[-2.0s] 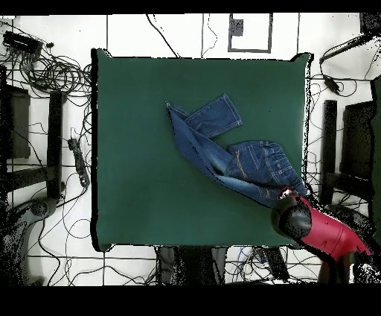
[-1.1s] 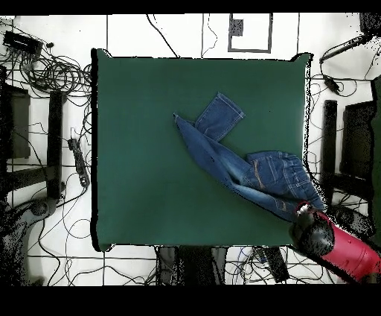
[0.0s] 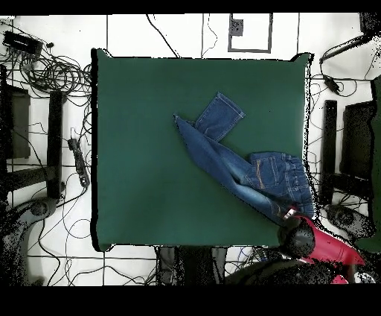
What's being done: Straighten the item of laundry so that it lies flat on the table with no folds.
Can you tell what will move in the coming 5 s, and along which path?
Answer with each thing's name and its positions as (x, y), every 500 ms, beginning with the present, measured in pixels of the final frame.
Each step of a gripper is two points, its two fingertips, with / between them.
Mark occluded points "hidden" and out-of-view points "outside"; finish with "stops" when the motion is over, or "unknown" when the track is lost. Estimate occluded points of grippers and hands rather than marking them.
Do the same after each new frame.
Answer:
gripper: (294, 212)/(303, 220) (291, 210)/(301, 218) (291, 206)/(301, 215) (291, 202)/(301, 211) (281, 194)/(291, 203) (275, 185)/(284, 193) (270, 174)/(280, 183) (257, 165)/(265, 173) (246, 160)/(254, 169) (234, 149)/(242, 157) (230, 142)/(238, 150)

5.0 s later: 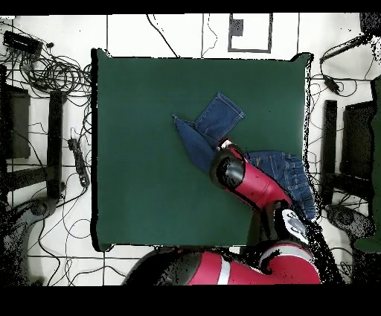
blue denim jeans: (248, 166) (248, 166) (248, 166) (248, 166) (248, 166) (248, 166) (248, 166) (246, 169) (245, 171) (245, 172) (243, 174)
gripper: (230, 141)/(237, 149) (225, 131)/(233, 140) (223, 123)/(233, 132) (242, 111)/(251, 120) (233, 105)/(243, 113) (207, 105)/(217, 113) (194, 113)/(203, 121) (191, 135)/(197, 144) (194, 147)/(197, 157) (197, 146)/(198, 157) (192, 154)/(193, 165)

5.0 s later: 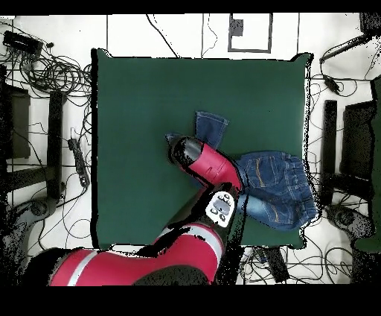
blue denim jeans: (243, 174) (240, 177) (239, 178) stops
gripper: (194, 151)/(195, 163) (182, 161)/(186, 171) (181, 156)/(187, 166) (210, 158)/(217, 167) (213, 164)/(219, 172) (212, 164)/(219, 172) (207, 165)/(214, 173) (202, 169)/(209, 177) (219, 151)/(226, 160) (216, 138)/(224, 147) (209, 137)/(217, 146)

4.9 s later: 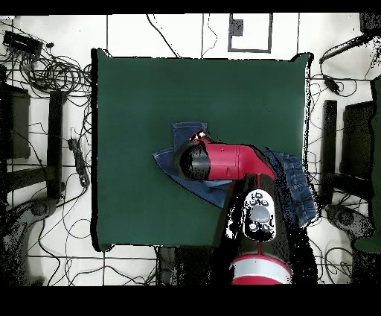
gripper: (209, 137)/(217, 146) (204, 147)/(212, 156) (179, 155)/(188, 163) (166, 161)/(173, 169) (166, 159)/(173, 168) (166, 159)/(172, 169) (167, 160)/(172, 169) (177, 160)/(183, 169) (193, 156)/(199, 166) (192, 157)/(197, 167) (182, 158)/(188, 168)

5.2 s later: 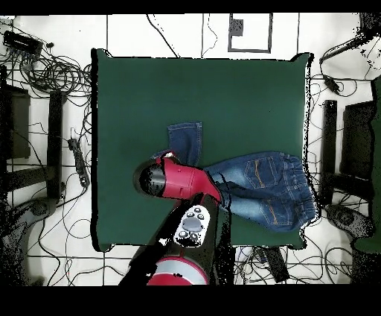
gripper: (179, 159)/(186, 169) (177, 160)/(182, 170) (170, 162)/(176, 172) (168, 163)/(172, 173) (165, 165)/(170, 175) (161, 169)/(165, 180) (168, 170)/(171, 181) (166, 174)/(169, 184) (168, 177)/(169, 178) (168, 179)/(168, 179) (165, 186)/(165, 186)

